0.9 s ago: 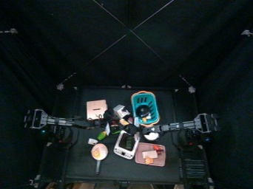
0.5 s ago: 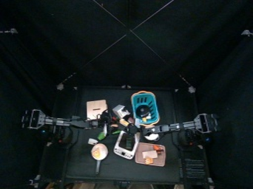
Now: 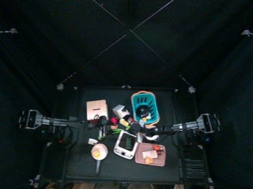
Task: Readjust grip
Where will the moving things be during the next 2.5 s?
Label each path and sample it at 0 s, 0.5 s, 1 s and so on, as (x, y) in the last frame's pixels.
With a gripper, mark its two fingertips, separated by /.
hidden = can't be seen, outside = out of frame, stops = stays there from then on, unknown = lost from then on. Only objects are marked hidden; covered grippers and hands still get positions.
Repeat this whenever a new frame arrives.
left gripper: (108, 133)/(107, 127) (108, 134)/(108, 129) (111, 134)/(110, 128) (113, 133)/(113, 128) (116, 133)/(116, 128) (117, 133)/(117, 128)
right gripper: (128, 131)/(130, 126) (133, 131)/(135, 127) stops

